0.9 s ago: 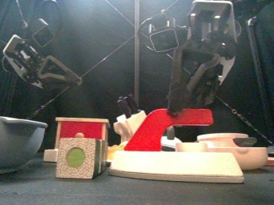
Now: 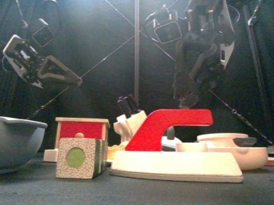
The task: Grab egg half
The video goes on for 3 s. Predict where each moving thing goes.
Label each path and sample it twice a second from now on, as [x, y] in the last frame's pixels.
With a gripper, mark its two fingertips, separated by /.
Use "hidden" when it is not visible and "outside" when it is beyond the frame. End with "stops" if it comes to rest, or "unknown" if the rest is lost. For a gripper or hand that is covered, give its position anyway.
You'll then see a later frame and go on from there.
white egg half: hidden hidden hidden hidden [209, 149] [214, 148] [215, 148]
left gripper: [82, 80]/[80, 84] [82, 80]/[80, 84] [95, 81]/[93, 86] [119, 85]/[116, 92] [134, 87]/[131, 101] [131, 89]/[129, 103] [130, 91]/[128, 104]
right gripper: [182, 108]/[188, 107] [209, 121]/[215, 120] [230, 131]/[235, 130] [236, 140]/[244, 139] [233, 154]/[246, 152] [225, 154]/[234, 152] [223, 154]/[232, 153]

